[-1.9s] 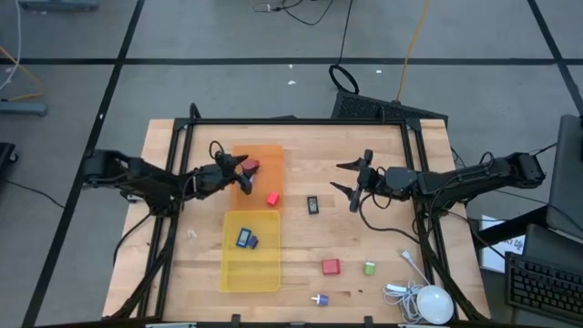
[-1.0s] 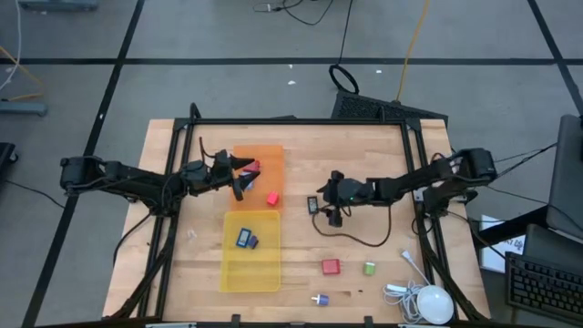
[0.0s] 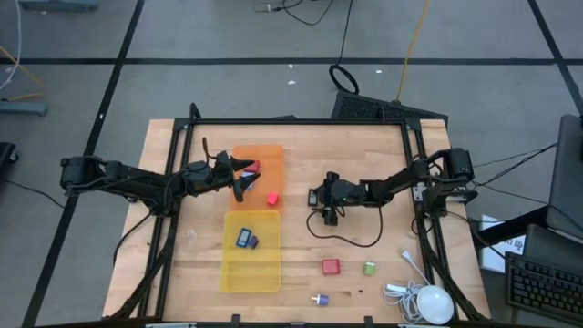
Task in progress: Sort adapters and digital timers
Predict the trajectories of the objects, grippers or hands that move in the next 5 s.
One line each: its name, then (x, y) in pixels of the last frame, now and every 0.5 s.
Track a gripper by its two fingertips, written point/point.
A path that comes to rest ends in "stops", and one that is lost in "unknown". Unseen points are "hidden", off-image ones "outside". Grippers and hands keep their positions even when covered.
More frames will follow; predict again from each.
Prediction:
robot's left gripper: (254, 164)/(260, 175) (254, 164)/(260, 175) (254, 164)/(260, 175) (254, 164)/(260, 176) (254, 165)/(259, 176) (254, 165)/(259, 176) (254, 165)/(259, 176) (254, 165)/(259, 176) (254, 166)/(259, 174) (261, 178)/(263, 181) (286, 186)/(289, 193)

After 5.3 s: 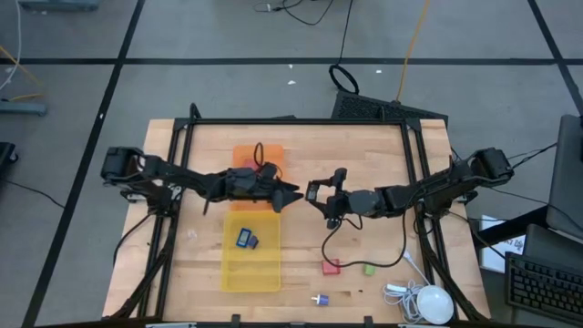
black digital timer: (312, 191) (312, 191) (312, 191) (312, 192) (313, 193) (310, 197) (294, 214) (266, 244) (258, 256) (260, 259) (261, 261)
robot's left gripper: (298, 189)/(302, 196) (309, 188)/(314, 196) (309, 187)/(314, 194) (310, 185)/(312, 189) (311, 188)/(312, 190) (312, 190)/(313, 192) (296, 210)/(297, 213) (264, 249)/(263, 252) (256, 252)/(255, 256) (257, 250)/(255, 257) (259, 247)/(257, 254)
robot's right gripper: (310, 200)/(312, 183) (310, 200)/(312, 183) (310, 200)/(312, 183) (310, 200)/(312, 183) (309, 201)/(313, 182) (315, 206)/(318, 183) (327, 202)/(330, 179) (328, 202)/(331, 179) (328, 202)/(331, 179) (328, 203)/(331, 180) (364, 282)/(343, 262)

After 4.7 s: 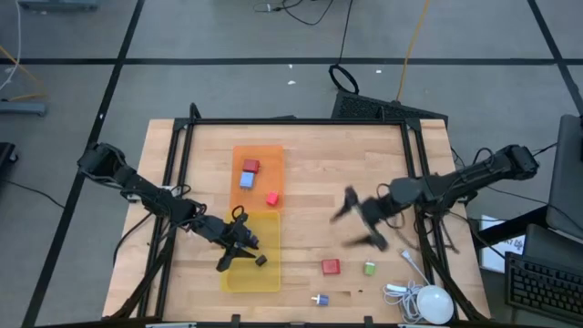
green and white adapter: (369, 268) hidden hidden hidden hidden hidden hidden (315, 202) (308, 196) stops
robot's left gripper: (257, 249)/(255, 257) (264, 238)/(263, 246) (265, 235)/(265, 241) (265, 235)/(265, 241) (265, 235)/(265, 241) (265, 235)/(265, 241) (268, 232)/(267, 239) (275, 194)/(277, 200) (280, 179)/(282, 185) (284, 181)/(288, 190) (296, 189)/(297, 196)
robot's right gripper: (341, 244)/(329, 221) (378, 303)/(353, 287) (358, 285)/(354, 260) (368, 274)/(368, 253) (369, 274)/(369, 258) (369, 271)/(368, 262) (344, 241)/(343, 231) (319, 208)/(319, 198) (306, 199)/(306, 189) stops

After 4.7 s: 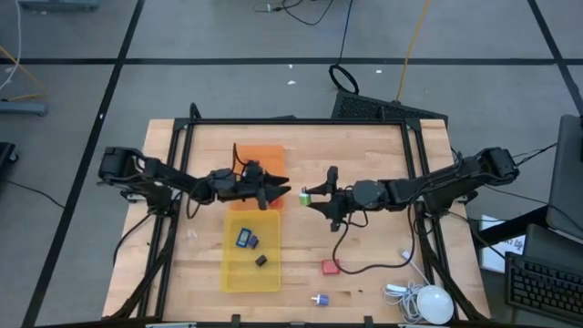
green and white adapter: (304, 198) (303, 198) (302, 198) (301, 197) (300, 193) (287, 186) (271, 178) (258, 174) (260, 184) stops
robot's left gripper: (288, 181)/(290, 189) (302, 191)/(303, 200) (306, 197)/(306, 206) (306, 200)/(306, 207) (306, 193)/(306, 200) (280, 173)/(283, 180) (259, 168)/(264, 173) (259, 171)/(263, 176) stops
robot's right gripper: (305, 202)/(304, 193) (304, 201)/(304, 192) (304, 201)/(303, 192) (302, 202)/(301, 193) (305, 199)/(306, 184) (330, 179)/(335, 165) (341, 169)/(347, 156) (342, 167)/(348, 155) (342, 167)/(348, 154) (338, 202)/(339, 188) (326, 258)/(325, 234)

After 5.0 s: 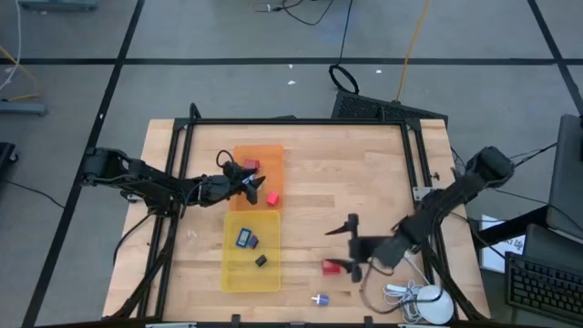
large red adapter: (331, 267) (331, 267) (331, 267) (331, 263) (332, 253) (332, 243) (322, 223) (320, 219) (320, 212) (319, 209) (318, 207)
robot's left gripper: (257, 171)/(264, 178) (258, 173)/(265, 179) (259, 178)/(266, 185) (260, 180)/(265, 186) (260, 181)/(265, 186) (261, 188)/(266, 195) (263, 194)/(267, 197) (265, 196)/(268, 199) (272, 199)/(275, 203) (299, 201)/(306, 213) (311, 200)/(317, 211)
robot's right gripper: (326, 258)/(325, 234) (332, 276)/(330, 255) (334, 277)/(333, 258) (337, 275)/(335, 261) (337, 275)/(335, 261) (337, 251)/(336, 237) (326, 229)/(325, 215) (324, 226)/(324, 211) (323, 218)/(324, 204) (321, 211)/(323, 198) (320, 210)/(322, 197)

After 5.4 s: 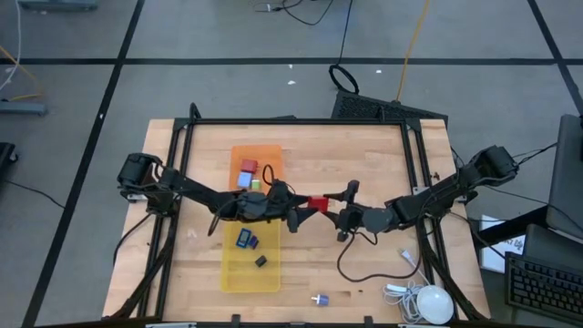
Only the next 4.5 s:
large red adapter: (318, 204) (318, 204) (318, 202) (318, 203) (318, 204) (317, 202) (307, 197) (277, 187) (261, 173) (262, 161)
robot's left gripper: (310, 199)/(317, 209) (311, 200)/(316, 208) (314, 199)/(319, 205) (317, 201)/(320, 207) (317, 202)/(320, 207) (317, 199)/(319, 204) (308, 195)/(310, 202) (276, 186)/(280, 191) (258, 175)/(263, 179) (255, 156)/(261, 158)
robot's right gripper: (320, 209)/(323, 196) (320, 209)/(323, 196) (320, 208)/(323, 195) (320, 209)/(323, 196) (320, 209)/(323, 196) (319, 209)/(324, 194) (335, 207)/(340, 190) (339, 211)/(343, 194) (337, 210)/(341, 193) (336, 205)/(341, 188)

